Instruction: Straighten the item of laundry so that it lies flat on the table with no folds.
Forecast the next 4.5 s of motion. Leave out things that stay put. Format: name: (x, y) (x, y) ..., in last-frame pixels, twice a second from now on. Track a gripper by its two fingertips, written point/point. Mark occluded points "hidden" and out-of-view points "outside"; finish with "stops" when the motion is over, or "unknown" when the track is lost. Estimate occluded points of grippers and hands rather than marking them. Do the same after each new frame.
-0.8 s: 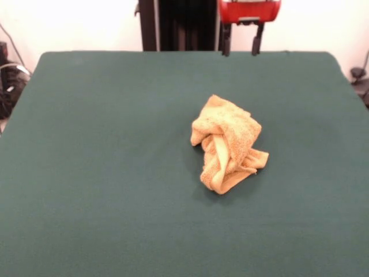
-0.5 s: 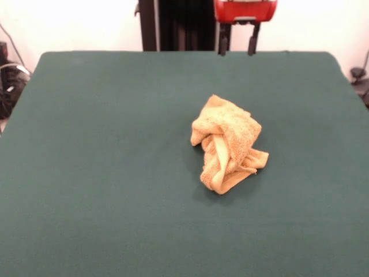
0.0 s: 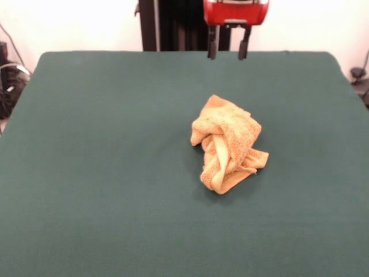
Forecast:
gripper: (240, 58)/(218, 57) (238, 74)/(215, 73) (237, 84)/(214, 84) (236, 89)/(213, 89) (231, 93)/(209, 92) (236, 96)/(214, 95) (240, 97)/(218, 97) (239, 99)/(217, 99) (240, 107)/(219, 107) (243, 109)/(221, 109)

